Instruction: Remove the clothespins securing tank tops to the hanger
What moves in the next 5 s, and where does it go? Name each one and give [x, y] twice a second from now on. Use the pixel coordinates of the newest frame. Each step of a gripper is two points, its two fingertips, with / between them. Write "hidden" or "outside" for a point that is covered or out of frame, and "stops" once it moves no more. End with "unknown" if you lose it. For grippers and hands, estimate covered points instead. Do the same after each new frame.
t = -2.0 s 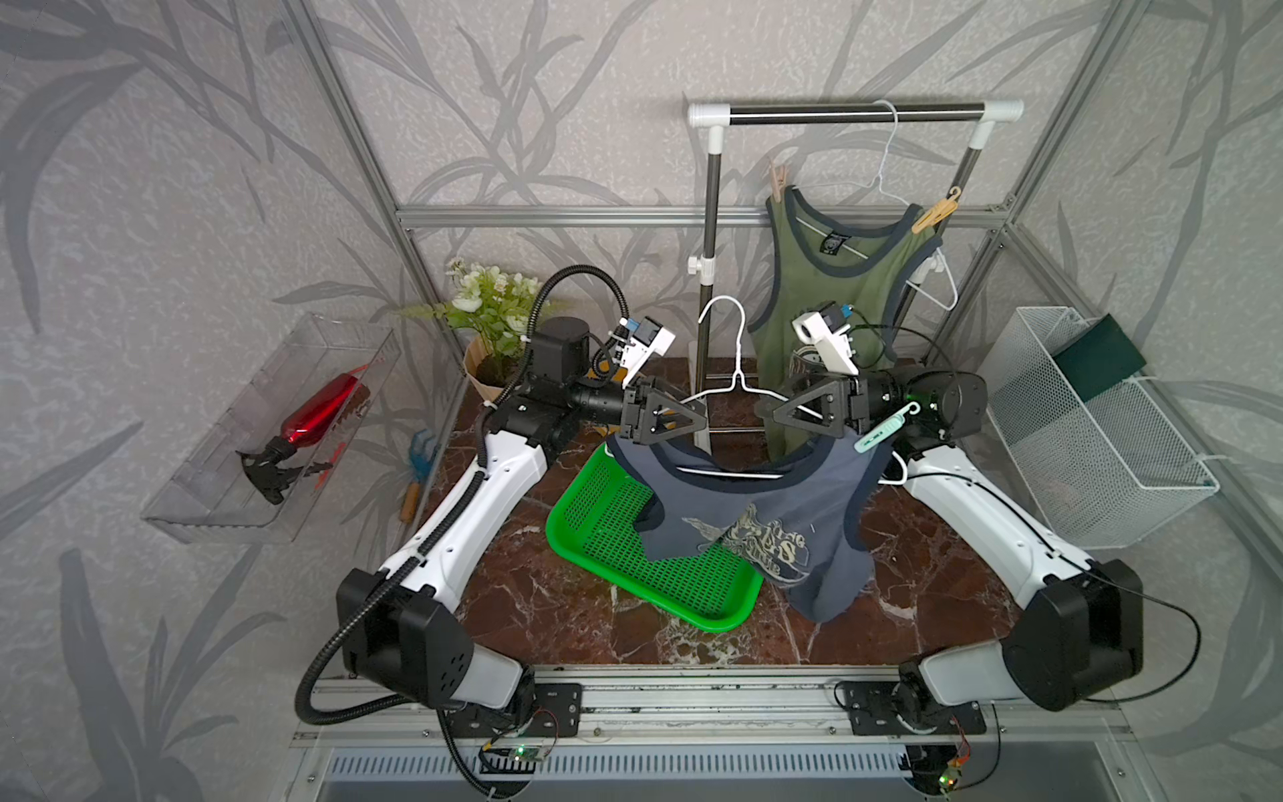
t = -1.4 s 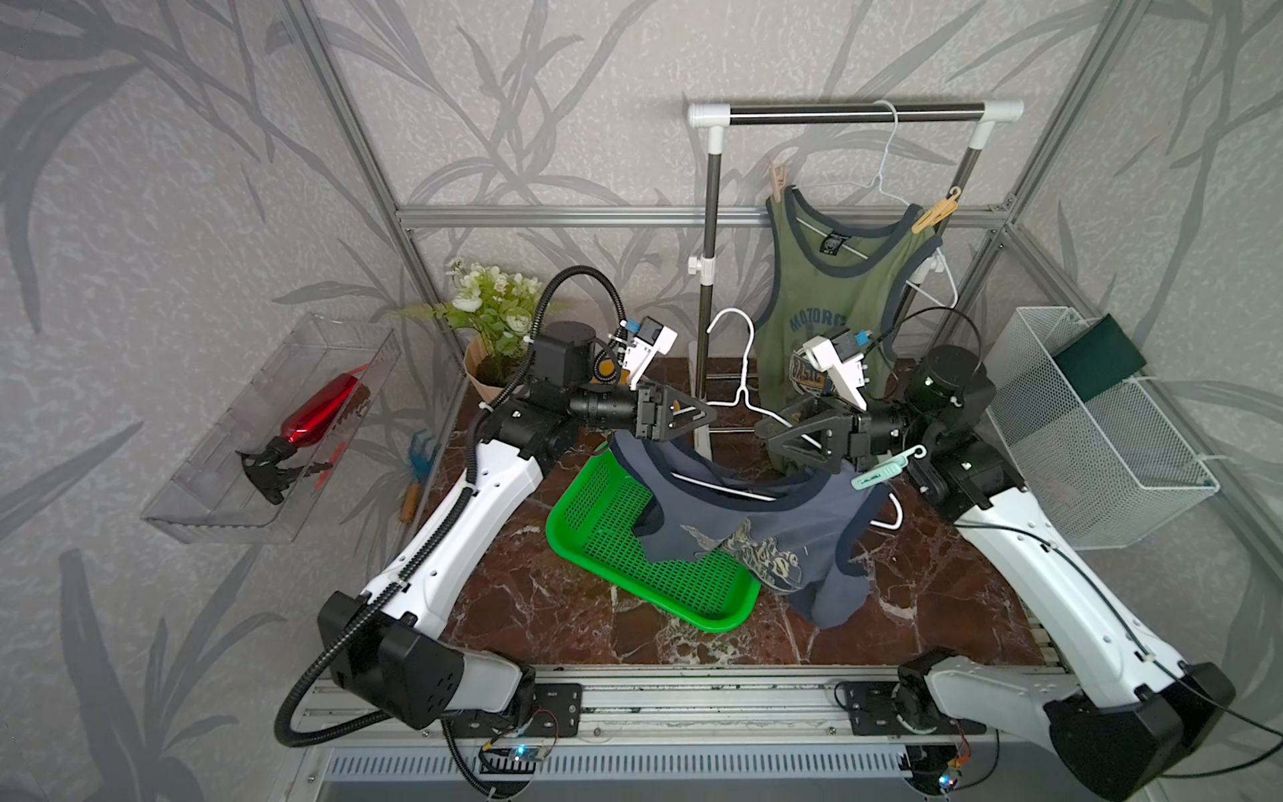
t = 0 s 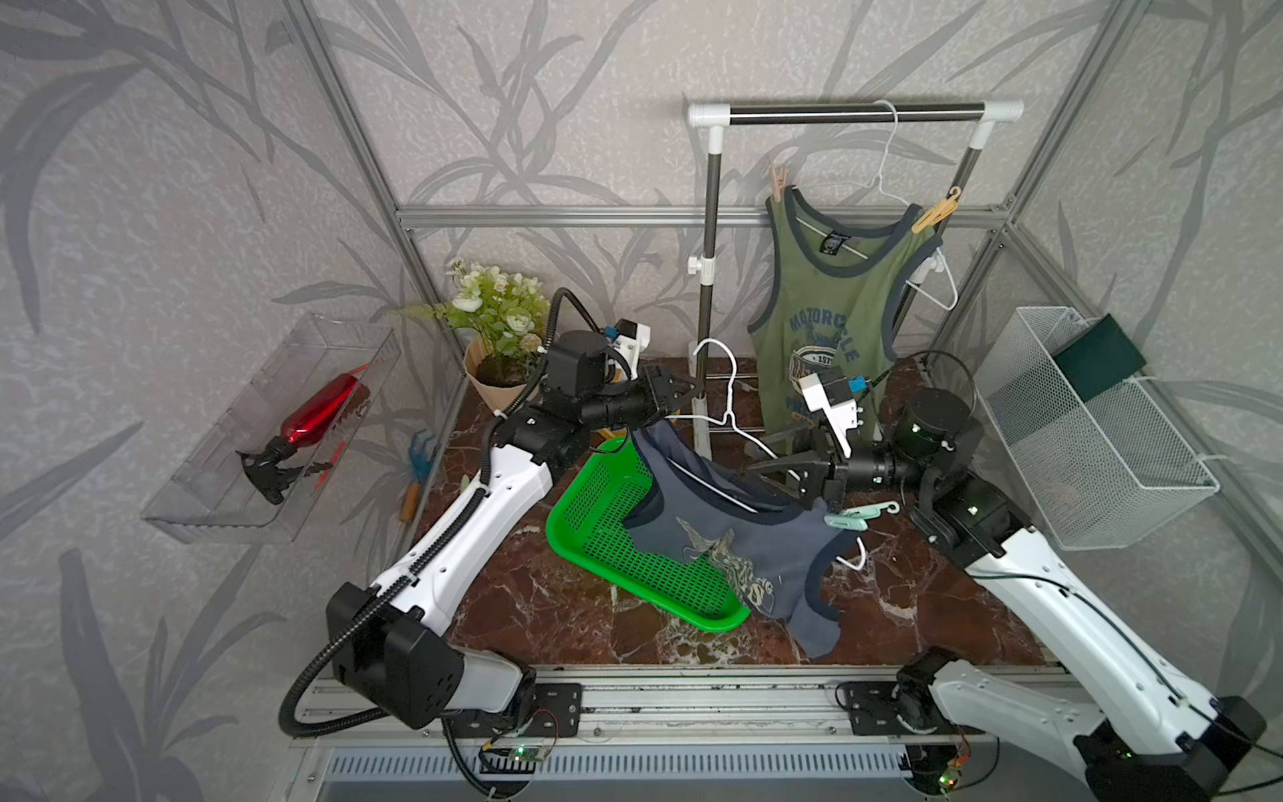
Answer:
white wire hanger: [728, 453] [728, 453] [709, 437] [698, 427] [695, 424] [694, 423] [694, 423] [694, 422] [691, 423] [684, 434] [669, 461]
mint green clothespin: [860, 515] [860, 515] [846, 502] [830, 491] [827, 481] [833, 472] [834, 470] [832, 468] [833, 462] [823, 444] [768, 402]
robot's left gripper: [692, 393]/[703, 385] [692, 387]/[703, 378] [667, 374]/[677, 364] [652, 370]/[661, 359] [650, 372]/[660, 361] [649, 372]/[659, 360] [649, 372]/[659, 360] [649, 372]/[659, 360] [647, 371]/[657, 360] [633, 387]/[643, 376] [620, 399]/[630, 389]
robot's right gripper: [747, 468]/[746, 445] [748, 467]/[748, 444] [781, 448]/[791, 414] [804, 443]/[823, 402] [823, 470]/[842, 421] [844, 495]/[860, 437] [811, 485]/[827, 445] [816, 469]/[824, 453] [818, 464]/[823, 454] [832, 447]/[838, 437] [763, 403]/[768, 397]

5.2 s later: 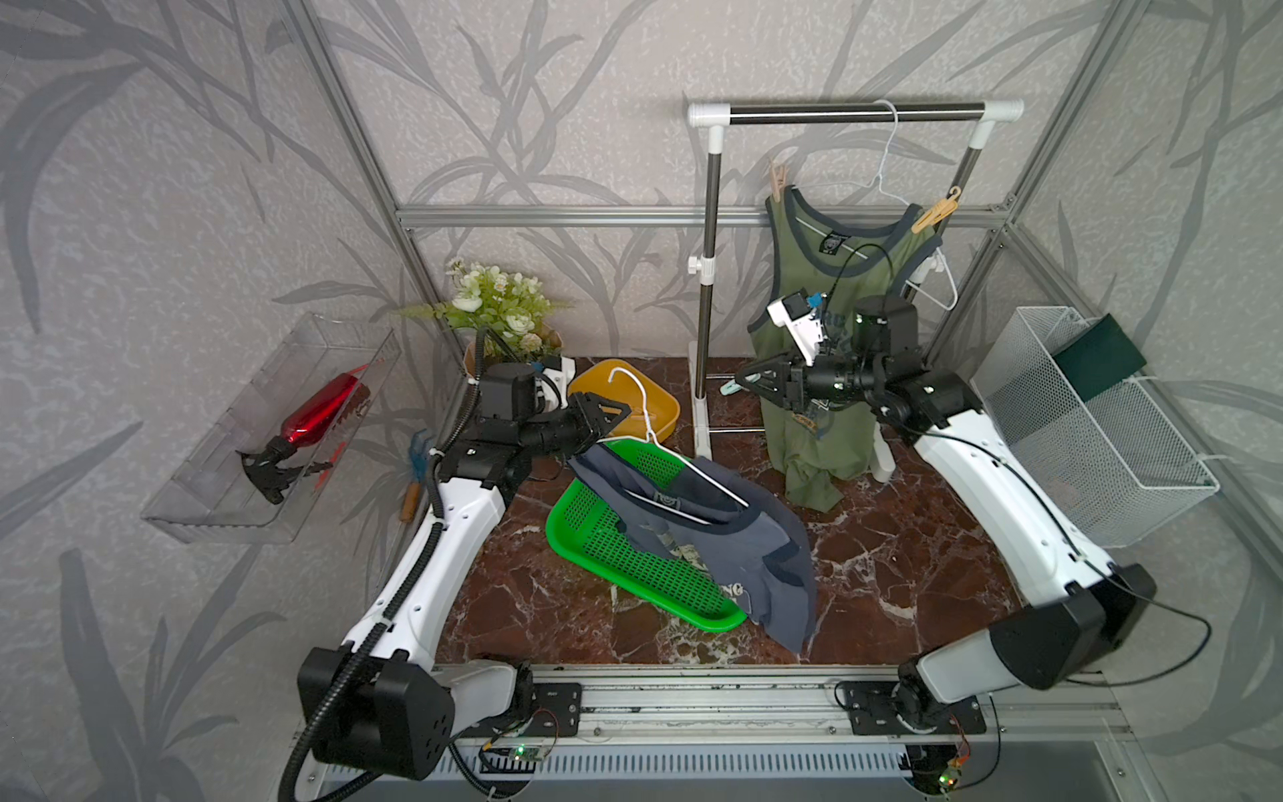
blue tank top: [712, 535] [710, 542] [710, 547] [711, 547] [710, 544] [708, 536] [704, 524] [704, 521] [704, 521] [692, 487] [680, 470]
white wire hanger: [662, 473] [655, 495] [654, 504] [654, 504] [654, 501] [658, 482] [664, 453] [666, 447] [666, 446] [658, 420] [643, 395]
mint green clothespin: [742, 383] [659, 397] [652, 390] [651, 398] [656, 413] [658, 419] [658, 419] [658, 419] [658, 419] [658, 419] hidden
robot's left gripper: [618, 419]/[628, 409] [618, 445]/[628, 435] [620, 456]/[630, 447] [621, 456]/[632, 447] [620, 454]/[631, 446] [619, 429]/[631, 421] [617, 386]/[628, 377] [616, 386]/[627, 376] [616, 384]/[627, 375] [612, 364]/[622, 354] [567, 337]/[577, 326]
robot's right gripper: [734, 379]/[739, 374] [650, 389]/[656, 385] [645, 376]/[651, 374] [630, 379]/[654, 375] [641, 392]/[671, 385] [730, 391]/[757, 368] [799, 555]/[822, 516] [753, 589]/[773, 556] [744, 555]/[746, 551] [746, 508]/[747, 506] [700, 477]/[701, 475]

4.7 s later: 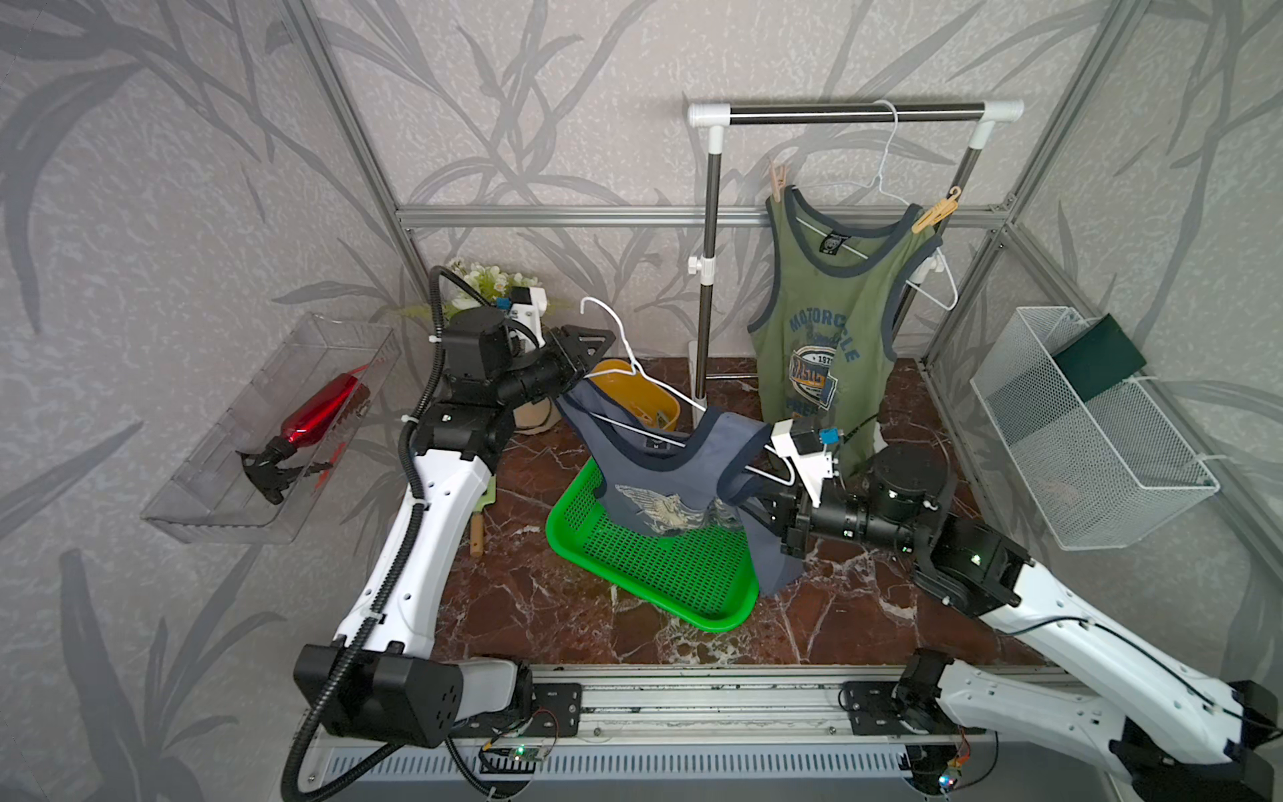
blue tank top: [682, 473] [679, 468] [677, 463] [672, 446] [648, 442] [626, 456] [645, 420] [655, 425] [659, 483] [663, 518] [656, 530]
white wire hanger: [649, 407] [638, 387] [627, 368] [615, 339] [602, 325] [596, 328] [609, 320] [619, 348] [634, 415] [651, 463] [648, 490]
robot's left gripper: [602, 346]/[612, 335] [560, 345]/[570, 334] [564, 362]/[574, 351] [562, 286]/[568, 273] [539, 259]/[544, 244] [537, 290]/[543, 274] [542, 272]/[548, 257] [561, 309]/[567, 296] [583, 362]/[593, 352] [607, 409]/[619, 401] [606, 433]/[620, 426]
robot's right gripper: [725, 493]/[726, 492] [697, 483]/[698, 481] [700, 481]/[701, 480] [701, 400]/[702, 398] [679, 359]/[681, 356] [677, 388]/[678, 386] [696, 330]/[697, 328] [691, 405]/[692, 404] [704, 483]/[705, 482] [743, 536]/[764, 514] [764, 543]/[789, 514]

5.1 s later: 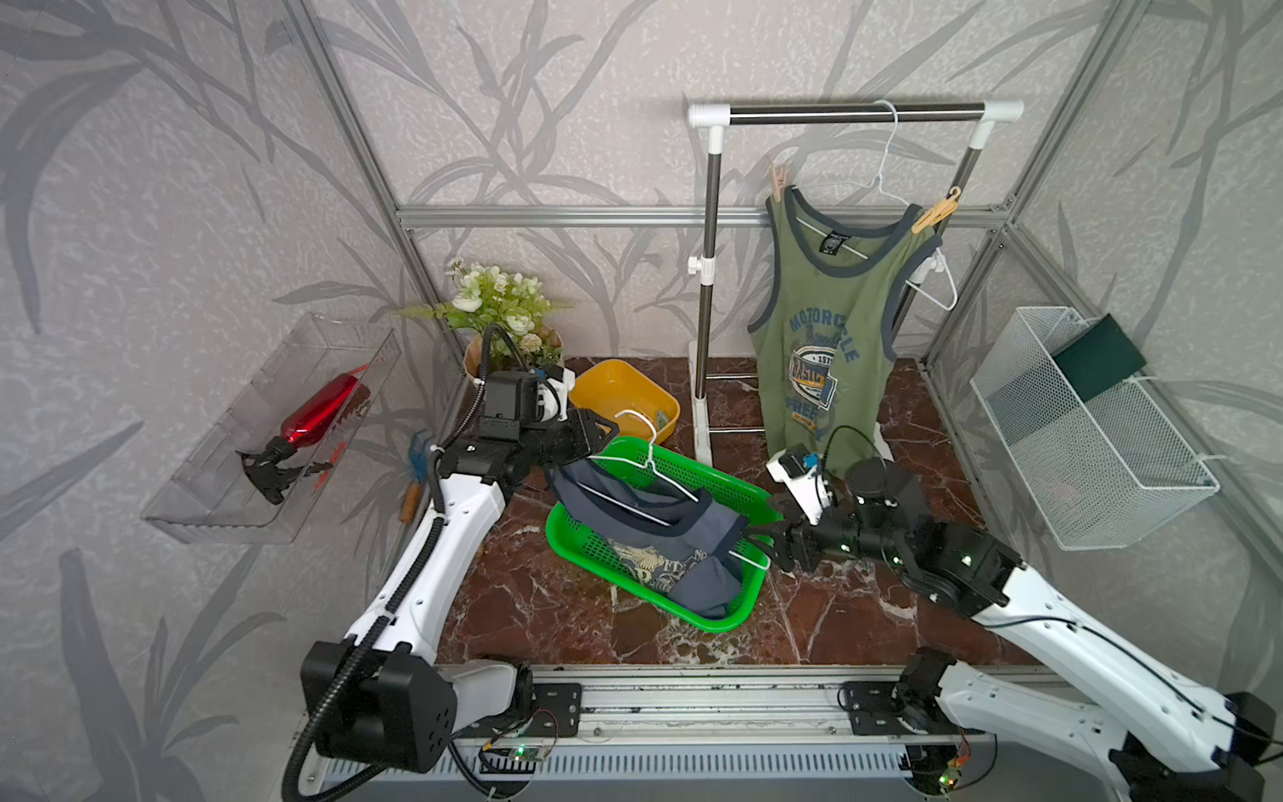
blue tank top: [654, 531] [652, 531] [653, 531] [653, 531] [653, 530] [660, 534] [664, 538] [668, 541] [684, 537] stops
white wire hanger: [645, 495] [645, 497] [647, 499] [645, 497] [638, 492] [651, 504] [663, 512] [686, 519] [708, 517] [713, 512] [719, 509]
robot's left gripper: [605, 434]/[619, 428] [602, 438]/[617, 432] [599, 439]/[614, 433] [606, 441]/[619, 434] [593, 431]/[607, 424] [613, 436]/[628, 432] [616, 441]/[632, 437] [598, 429]/[634, 419] [571, 436]/[610, 424] [588, 479]/[621, 464] [616, 459]/[620, 458]
robot's right gripper: [743, 532]/[767, 503] [722, 524]/[741, 491] [695, 517]/[700, 510] [712, 523]/[714, 521] [719, 546]/[734, 522] [666, 509]/[680, 482] [655, 500]/[656, 498] [678, 512]/[680, 509] [707, 501]/[708, 499] [717, 493]/[718, 491] [716, 494]/[717, 493]

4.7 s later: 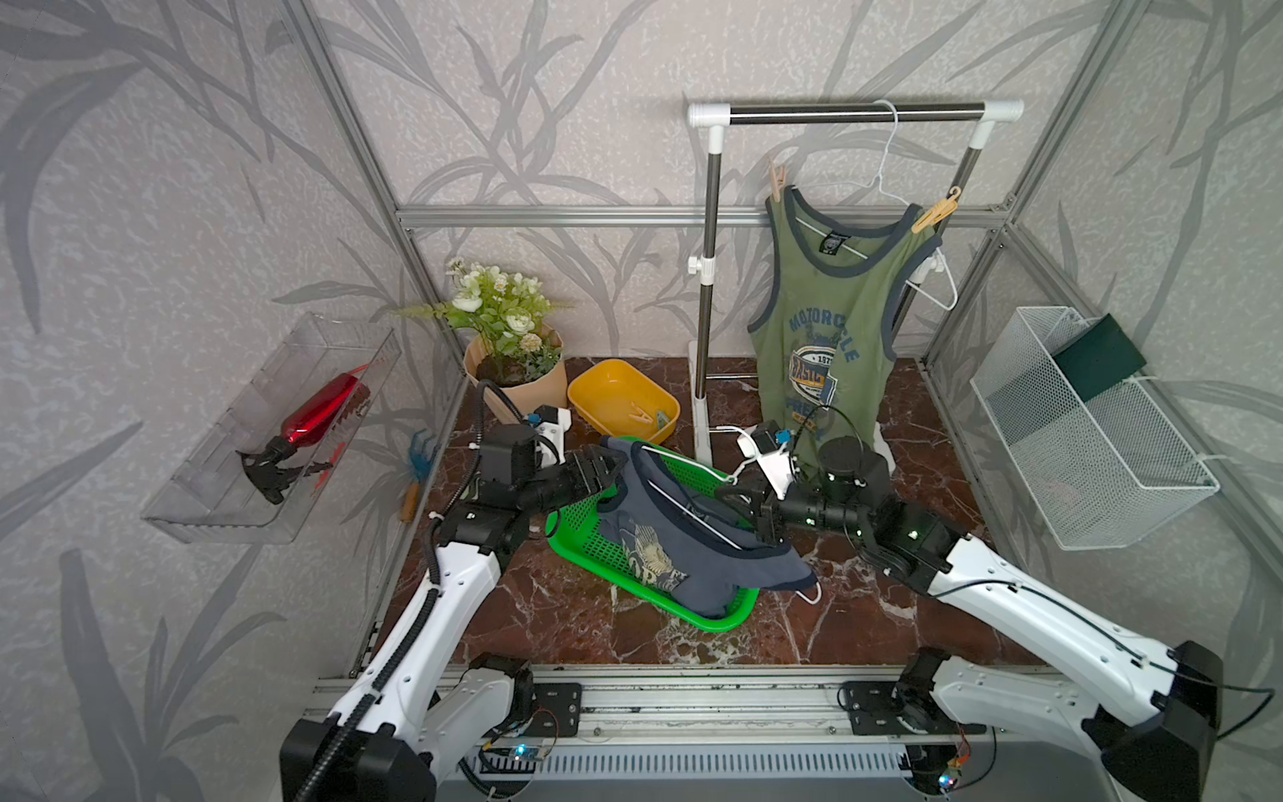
blue tank top: [690, 533] [692, 533] [691, 534] [690, 537] [694, 545] [696, 547] [660, 533] [674, 537] stops
white wire hanger: [716, 509] [720, 509] [726, 511] [737, 521] [714, 487] [680, 417] [734, 383] [766, 315] [766, 237] [798, 303] [822, 244]
robot's left gripper: [602, 468]/[625, 457] [615, 461]/[619, 459] [608, 463]/[609, 462] [596, 460]/[598, 459] [621, 497]/[622, 496] [621, 503]/[622, 503] [568, 449]/[569, 448] [635, 481]/[643, 479] [635, 502]/[659, 495] [642, 506]/[666, 499] [647, 501]/[670, 494]
robot's right gripper: [716, 493]/[717, 491] [718, 494]/[719, 492] [726, 493]/[728, 491] [740, 507]/[741, 505] [718, 477]/[719, 476] [690, 415]/[692, 413] [733, 370]/[735, 368] [755, 296]/[758, 295] [776, 219]/[779, 218] [801, 278]/[804, 277] [819, 190]/[822, 190]

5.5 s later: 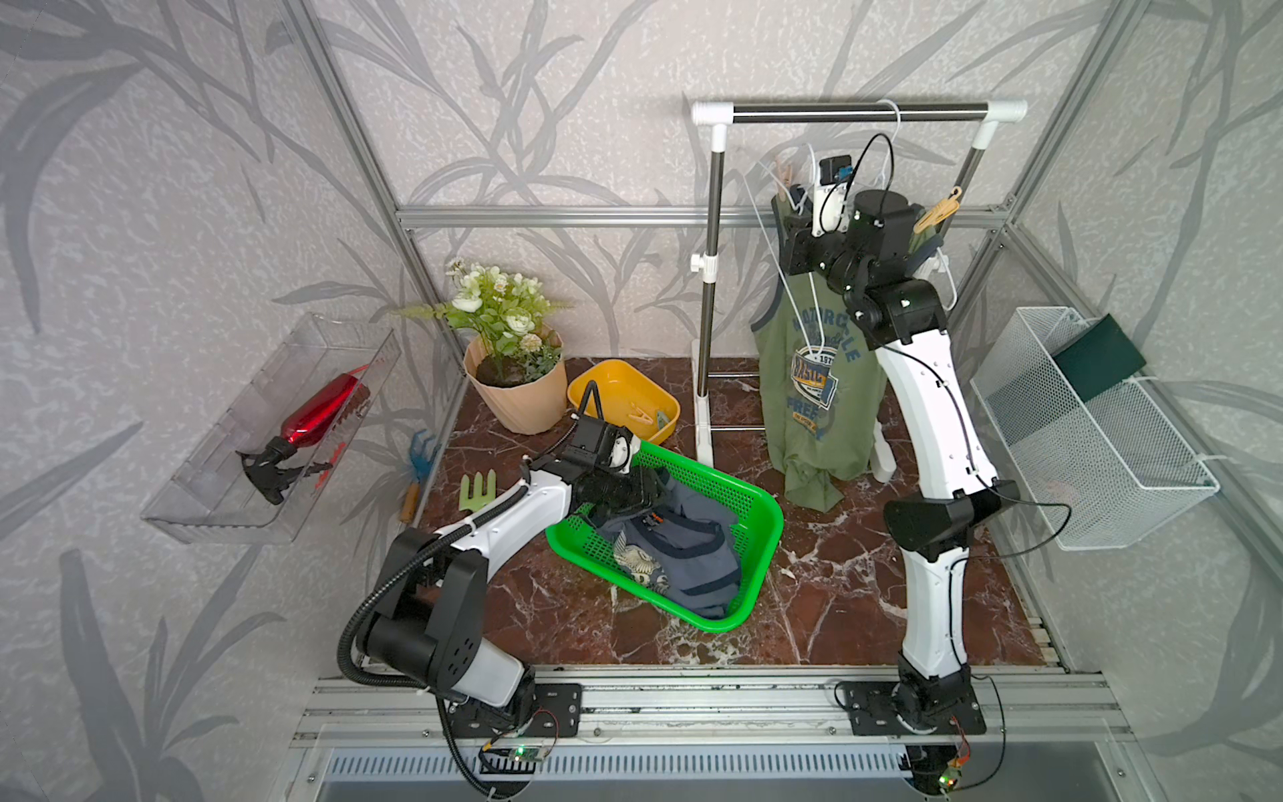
white wire hanger: [796, 239] [821, 196] [819, 191] [807, 220] [828, 296] [847, 388] [824, 441] [808, 457] [793, 445] [785, 442] [777, 438]
robot's left gripper: [647, 503]/[670, 496] [648, 500]/[673, 493] [658, 502]/[682, 495] [652, 476]/[695, 481] [649, 420]/[698, 428] [683, 367]/[731, 365] [672, 351]/[717, 374] [672, 377]/[707, 386] [690, 363]/[705, 363] [692, 347]/[696, 347] [688, 341]/[689, 341]
robot's right gripper: [789, 217]/[792, 216] [827, 167]/[829, 168] [820, 171]/[822, 172] [791, 190]/[793, 190] [834, 256]/[837, 256] [839, 384]/[841, 383] [814, 426]/[815, 425] [804, 439]/[804, 438] [791, 431]/[792, 430] [784, 424]/[784, 423] [777, 418]/[778, 417]

